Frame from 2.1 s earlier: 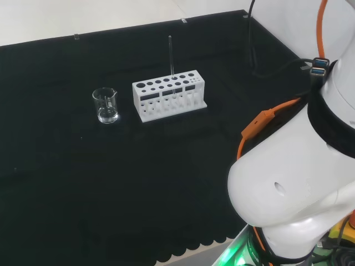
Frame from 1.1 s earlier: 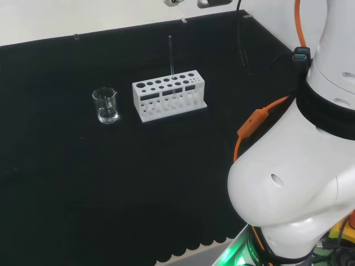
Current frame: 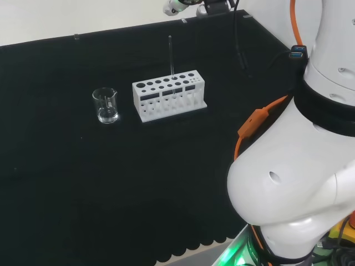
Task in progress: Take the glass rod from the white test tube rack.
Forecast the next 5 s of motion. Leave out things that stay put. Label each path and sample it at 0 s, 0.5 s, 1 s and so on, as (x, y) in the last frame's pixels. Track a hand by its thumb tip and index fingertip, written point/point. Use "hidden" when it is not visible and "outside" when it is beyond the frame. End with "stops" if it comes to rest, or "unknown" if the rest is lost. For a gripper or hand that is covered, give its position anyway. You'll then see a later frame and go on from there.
clear glass rod: (172, 68) (172, 68) (172, 68) (172, 68) (172, 68) (172, 68) (172, 68) (172, 68) (172, 68) (172, 65) (171, 50)
robot hand: (166, 11)/(168, 1) (164, 18)/(166, 4) (161, 29)/(162, 14) (162, 34)/(163, 20) (163, 41)/(163, 28) (164, 44)/(164, 33) (166, 44)/(165, 38) (170, 45)/(166, 40) (170, 45)/(166, 39) (170, 45)/(167, 37) (171, 31)/(167, 23)

